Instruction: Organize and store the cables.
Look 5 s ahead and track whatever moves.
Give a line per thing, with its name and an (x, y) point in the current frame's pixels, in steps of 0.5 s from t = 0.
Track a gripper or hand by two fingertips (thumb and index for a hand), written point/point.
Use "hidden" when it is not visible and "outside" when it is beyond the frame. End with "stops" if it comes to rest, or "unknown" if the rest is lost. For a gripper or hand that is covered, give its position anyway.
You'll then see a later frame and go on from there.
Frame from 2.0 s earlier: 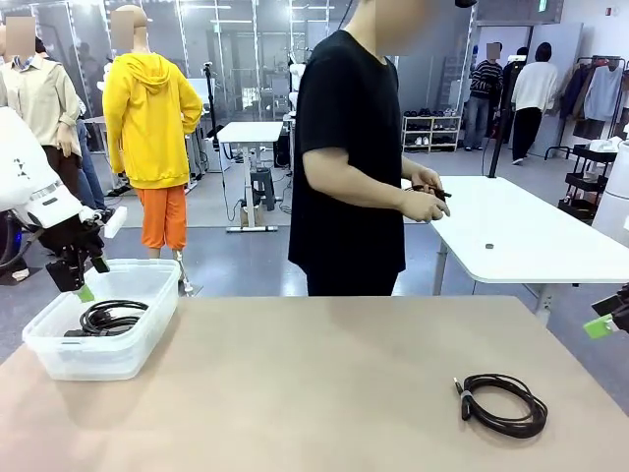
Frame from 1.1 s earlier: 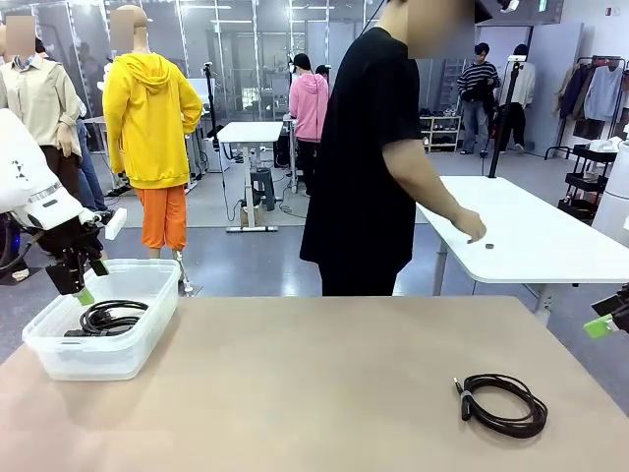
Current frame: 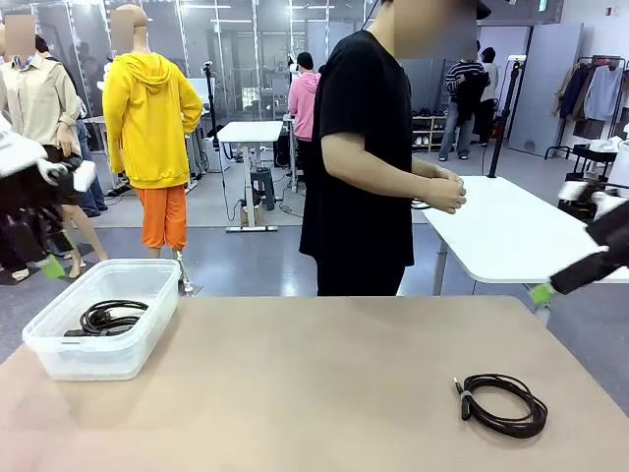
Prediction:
thin black coiled cable: (502, 405) (502, 405) (502, 405) (502, 405) (502, 405) (502, 405) (497, 401) (493, 372) (418, 352) (360, 347) (327, 365)
black coiled USB extension cable: (429, 199) (433, 187) (425, 187) (424, 186) (423, 186) (425, 183) (428, 180) (428, 178) hidden hidden hidden
small grey cable tie: (462, 188) (456, 190) (446, 185) hidden hidden hidden hidden hidden hidden hidden hidden
hand on the left: (460, 185)/(465, 193) (452, 185)/(456, 192) (444, 183)/(447, 189) (443, 179)/(446, 187) (442, 175)/(446, 185) (448, 172)/(453, 181) (450, 171)/(455, 181) (453, 163)/(458, 173) (453, 160)/(459, 170) stops
hand on the right: (455, 180)/(462, 186) (453, 179)/(459, 191) (443, 178)/(452, 184) (442, 176)/(450, 186) (442, 175)/(448, 187) (443, 172)/(450, 183) (447, 170)/(455, 180) (447, 165)/(455, 176) (446, 162)/(454, 172) (445, 159)/(454, 170) outside
robot's left gripper: (51, 277)/(64, 252) (21, 315)/(17, 290) (24, 314)/(20, 288) stops
robot's right gripper: (555, 291)/(530, 297) (511, 305)/(470, 306) (496, 345)/(450, 343) (490, 391)/(442, 389) (483, 396)/(438, 393) (466, 401)/(454, 400) (466, 402)/(455, 401) (459, 372)/(451, 372) (409, 329)/(401, 330) (319, 350)/(311, 350) (291, 373)/(277, 374)

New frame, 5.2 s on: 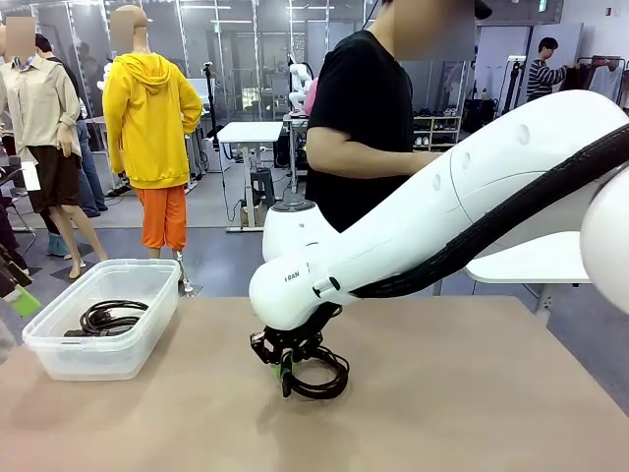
black coiled USB extension cable: hidden hidden hidden (425, 176) (424, 175) (423, 175) (423, 172) (424, 165) (424, 169) (423, 172) (442, 187)
hand on the left: (449, 157)/(455, 167) (452, 159)/(458, 169) (455, 160)/(461, 170) (452, 160)/(458, 170) (452, 156)/(457, 165) (453, 151)/(458, 158) (452, 145)/(458, 150) (450, 136)/(457, 142) (450, 140)/(456, 152) (446, 146)/(451, 158) (431, 186)/(432, 201)
hand on the right: outside outside (447, 159)/(456, 170) (443, 156)/(454, 166) (442, 154)/(453, 163) (442, 152)/(452, 159) (441, 147)/(452, 154) (441, 139)/(453, 145) (441, 138)/(452, 145) (446, 144)/(454, 146) (450, 180)/(466, 186)
robot's left gripper: (25, 312)/(22, 287) (25, 312)/(22, 287) (74, 297)/(60, 283) (187, 282)/(151, 283) (276, 308)/(228, 315) (301, 339)/(253, 342) (305, 345)/(257, 348) (304, 343)/(256, 347) (315, 356)/(268, 363) (309, 378)/(264, 386) (292, 388)/(280, 391)
robot's right gripper: (294, 371)/(273, 373) (302, 355)/(269, 356) (364, 329)/(321, 336) (466, 303)/(435, 316) (561, 306)/(546, 328) (582, 318)/(587, 351) stops

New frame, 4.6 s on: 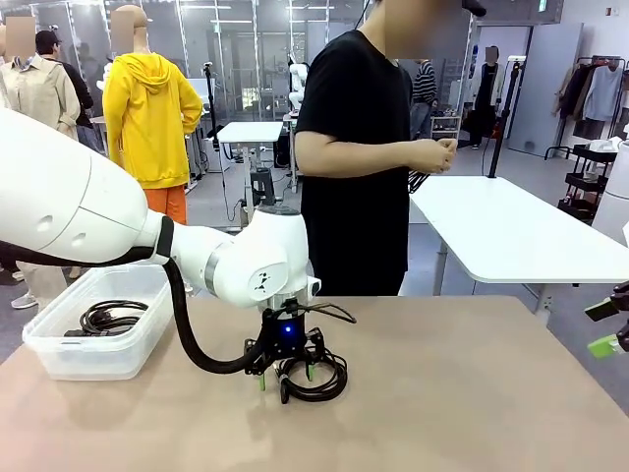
thin black coiled cable: (312, 374) (312, 374) (313, 375) (302, 347) (295, 332) (281, 314) (206, 286) (107, 262) (97, 287) (105, 308) (109, 316)
black coiled USB extension cable: (423, 172) (440, 196) (429, 243) (427, 347) (428, 378) stops
small grey cable tie: hidden (449, 193) (451, 241) (436, 366) (431, 399) stops
hand on the left: (445, 147)/(450, 158) (427, 196)/(428, 210) (406, 245)/(405, 257) (412, 311)/(413, 330) (389, 307)/(390, 321) (356, 288)/(358, 300) (330, 286)/(327, 298) (307, 290)/(300, 302) (305, 282)/(299, 290) (305, 281)/(299, 287) (288, 288)/(282, 295)
hand on the right: (447, 146)/(455, 147) (449, 188)/(464, 195) (442, 231)/(455, 242) (420, 255)/(429, 268) (397, 261)/(400, 271) (391, 276)/(394, 286) (399, 284)/(404, 294) (417, 286)/(422, 295) (426, 290)/(431, 299) (422, 289)/(427, 299) (404, 286)/(408, 295)
robot's left gripper: (308, 380)/(265, 388) (300, 384)/(272, 390) (289, 385)/(281, 386) (279, 352)/(270, 353) (268, 331)/(259, 331) (266, 333)/(257, 333) (189, 281)/(180, 280) (78, 265)/(69, 266) (73, 292)/(64, 293) (90, 309)/(61, 312) (97, 305)/(60, 308)

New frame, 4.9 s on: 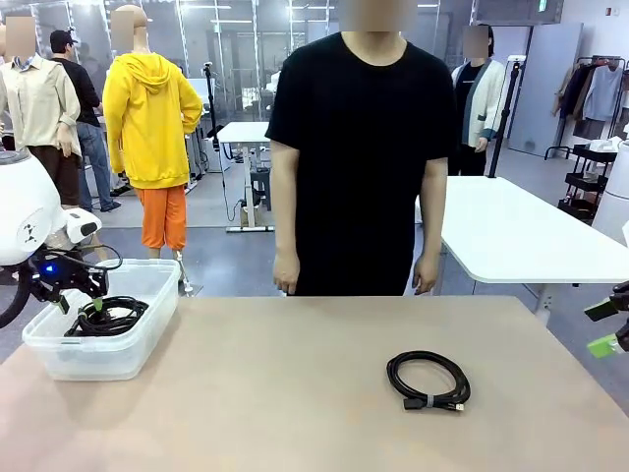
hand on the left: (294, 287)/(288, 294) (264, 291)/(257, 301) (235, 294)/(229, 304) (236, 292)/(229, 303) (251, 290)/(245, 300) (267, 290)/(260, 300) (270, 290)/(263, 300) (275, 290)/(268, 300) (273, 291)/(266, 301) (269, 292)/(262, 301) (266, 292)/(259, 302)
hand on the right: (415, 284)/(418, 294) (362, 291)/(368, 301) (346, 290)/(351, 300) (345, 290)/(350, 300) (357, 291)/(363, 301) (368, 290)/(374, 300) (373, 290)/(378, 300) (377, 290)/(382, 301) (377, 290)/(382, 301) (374, 291)/(379, 301) (370, 291)/(376, 301)
robot's left gripper: (94, 308)/(63, 311) (103, 299)/(57, 304) (102, 302)/(56, 307) (102, 301)/(56, 306) (87, 258)/(43, 255) (38, 291)/(6, 273) outside/(4, 311) outside outside stops
robot's right gripper: (585, 318)/(587, 349) (585, 317)/(587, 349) (585, 317)/(587, 348) (585, 317)/(587, 348) (585, 317)/(587, 348) (585, 317)/(587, 348) (585, 317)/(587, 348) (585, 317)/(587, 348) (549, 310)/(559, 346) (465, 332)/(468, 365) (445, 368)/(447, 399)

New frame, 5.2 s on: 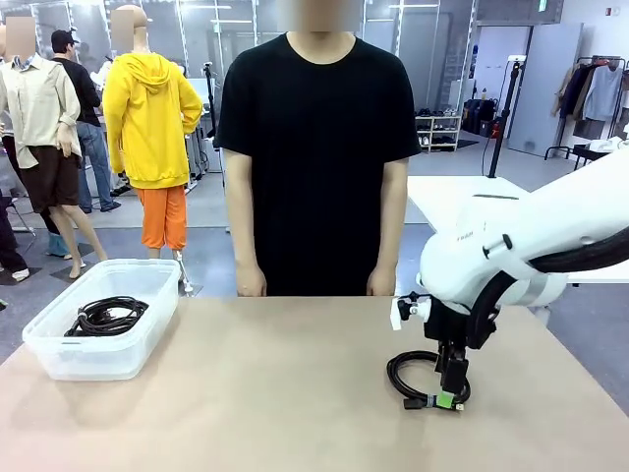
black coiled USB extension cable: (429, 381) (429, 381) (429, 381) (376, 373) (324, 365) (272, 357) (266, 376) stops
small grey cable tie: (430, 401) (430, 401) hidden hidden hidden hidden hidden (258, 402) stops
robot's left gripper: outside outside outside outside outside outside outside outside/(2, 314) (60, 338)/(77, 303) (140, 345)/(150, 313) (211, 351)/(215, 320)
robot's right gripper: (440, 375)/(441, 405) (429, 402)/(429, 417) (427, 404)/(427, 408) (424, 389)/(424, 395) (359, 351)/(358, 356) (266, 377)/(264, 382) (261, 387)/(250, 408) (268, 364)/(255, 387) (346, 315)/(337, 340) (472, 315)/(480, 346) (595, 329)/(610, 364)

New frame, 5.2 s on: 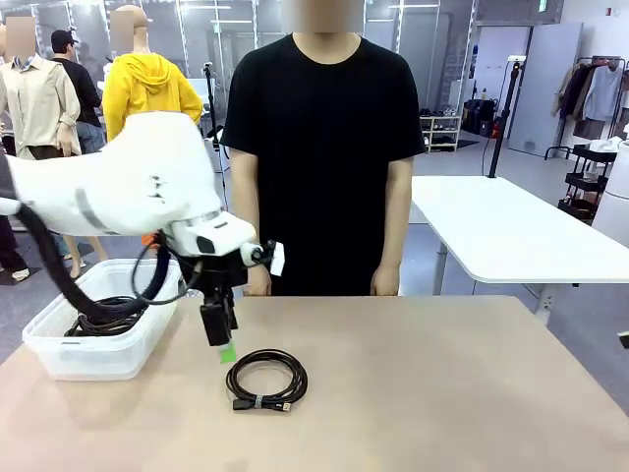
black coiled USB extension cable: (266, 381) (266, 381) (266, 381) (266, 381) (266, 381) (266, 381) (267, 380) (263, 374) (254, 353) (249, 323) (249, 311)
robot's left gripper: (228, 361)/(233, 330) (244, 371)/(246, 342) (243, 372)/(246, 342) (237, 375)/(241, 340) (249, 405)/(253, 364) (255, 417)/(258, 375) (258, 407)/(259, 394) (262, 403)/(262, 399) (248, 372)/(250, 365) (238, 328)/(240, 322) (239, 337)/(242, 331)

